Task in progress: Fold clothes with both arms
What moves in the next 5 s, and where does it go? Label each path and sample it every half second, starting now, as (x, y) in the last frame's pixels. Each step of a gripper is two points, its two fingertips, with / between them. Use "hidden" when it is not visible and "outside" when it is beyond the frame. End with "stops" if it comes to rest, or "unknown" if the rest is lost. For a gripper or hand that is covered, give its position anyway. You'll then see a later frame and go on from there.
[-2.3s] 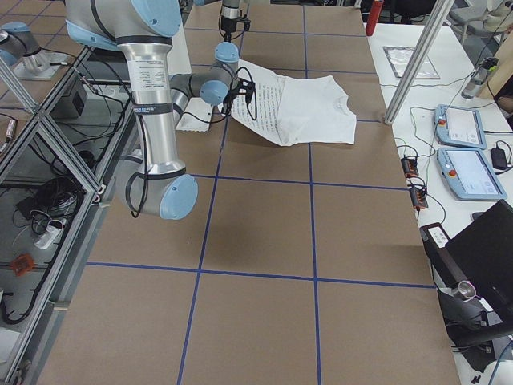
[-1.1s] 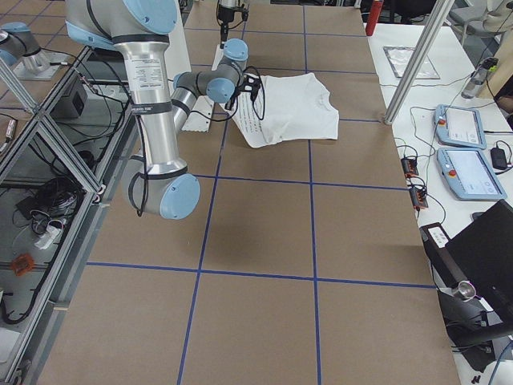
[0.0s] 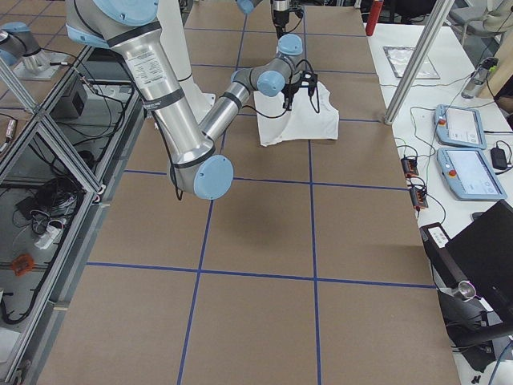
robot's left gripper: (282, 50)/(282, 50) (292, 53)/(292, 53) (298, 60)/(298, 60) (307, 64)/(307, 64) (311, 65)/(311, 65) (313, 65)/(313, 65) (313, 64)/(315, 66) (311, 59)/(316, 66) (311, 56)/(316, 63) stops
robot's right gripper: (289, 109)/(289, 110) (313, 115)/(313, 115) (326, 116)/(326, 117) (332, 123)/(332, 124) (334, 125)/(334, 126) (335, 122)/(335, 122) (335, 119)/(334, 124) (330, 115)/(329, 130) (303, 126)/(302, 141) (284, 129)/(282, 143) (279, 133)/(278, 146)

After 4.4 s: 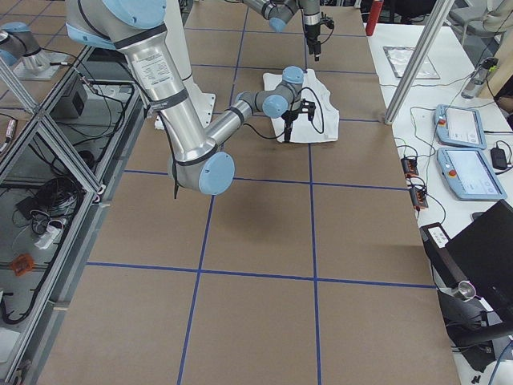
white printed T-shirt: (301, 107) (301, 107) (301, 107) (301, 107) (297, 113) (290, 123) (284, 133) (273, 139) (258, 142) (243, 144) (242, 144)
robot's left gripper: (311, 55)/(316, 61) (311, 55)/(316, 61) (312, 55)/(317, 61) (312, 54)/(317, 61) (313, 54)/(318, 61) (313, 54)/(318, 60) (313, 53)/(318, 60) (313, 53)/(318, 60) (313, 54)/(318, 60) (304, 61)/(308, 67) (274, 81)/(278, 87)
robot's right gripper: (286, 128)/(285, 142) (280, 132)/(279, 145) (277, 136)/(276, 146) (278, 140)/(278, 141) (281, 140)/(281, 141) (270, 151)/(270, 151) (245, 161)/(245, 161) (198, 150)/(198, 150) (182, 143)/(182, 143) (210, 114)/(209, 125) (238, 90)/(237, 108)

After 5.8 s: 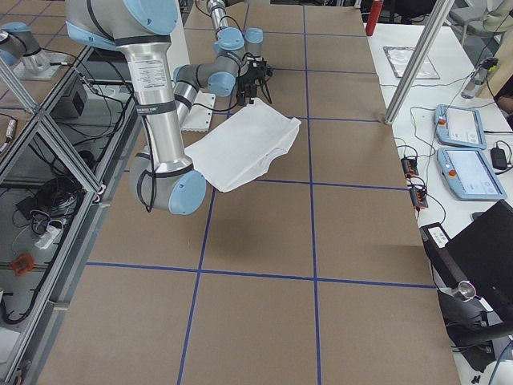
white printed T-shirt: (242, 144) (242, 144) (246, 141) (259, 132) (271, 123) (281, 120) (291, 118) (301, 116) stops
robot's left gripper: (248, 98)/(251, 105) (252, 100)/(255, 105) (254, 102)/(256, 105) (268, 96)/(268, 96) (295, 87)/(296, 88) (326, 87)/(326, 88) (340, 88)/(341, 89) (343, 78)/(349, 82) (327, 65)/(332, 70) (316, 56)/(320, 61) (313, 56)/(317, 61)
robot's right gripper: (246, 87)/(244, 105) (246, 88)/(244, 106) (247, 90)/(245, 108) (247, 91)/(245, 109) (248, 93)/(246, 110) (251, 95)/(248, 112) (252, 97)/(250, 114) (259, 100)/(257, 117) (267, 107)/(268, 122) (261, 115)/(264, 127) (254, 119)/(258, 130)

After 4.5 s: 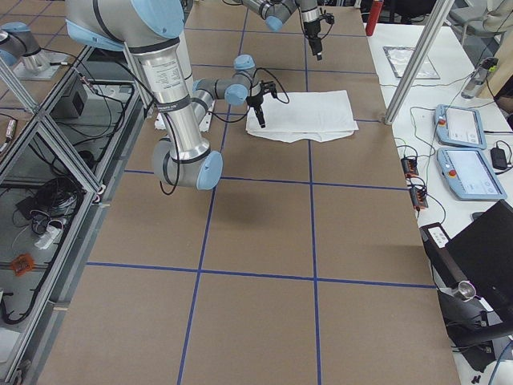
robot's left gripper: (315, 56)/(320, 61) (313, 56)/(317, 61) (312, 57)/(317, 62) (311, 59)/(315, 64) (309, 61)/(313, 66) (306, 64)/(311, 69) stops
robot's right gripper: (260, 115)/(264, 127) (254, 119)/(258, 130) (252, 123)/(256, 133) (252, 125)/(257, 135) (254, 130)/(259, 139) (255, 139)/(260, 149) (267, 123)/(273, 132) (269, 121)/(274, 130) (261, 125)/(267, 133) (257, 127)/(263, 136) (255, 129)/(261, 138)

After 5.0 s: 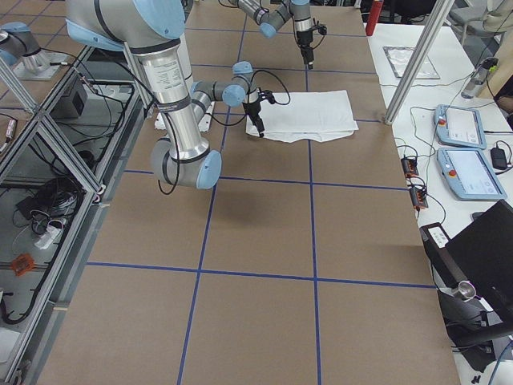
robot's left gripper: (306, 65)/(311, 70) (306, 65)/(310, 70) (306, 66)/(310, 70) (305, 66)/(309, 71) (287, 76)/(292, 81) (259, 85)/(265, 91) (251, 90)/(256, 97) (252, 92)/(257, 97) stops
robot's right gripper: (255, 129)/(261, 138) (255, 133)/(261, 143) (258, 140)/(264, 150) (264, 130)/(270, 141) (262, 115)/(266, 128) stops

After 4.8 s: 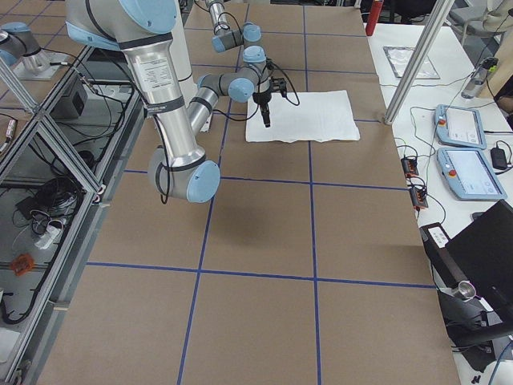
robot's right gripper: (265, 113)/(268, 127) (266, 113)/(268, 127) (264, 112)/(265, 127) (253, 112)/(247, 126) (255, 116)/(243, 126) (257, 120)/(243, 129) (256, 125)/(243, 133) (255, 126)/(242, 134) (253, 127)/(243, 133) (250, 127)/(250, 127) (252, 120)/(251, 121)

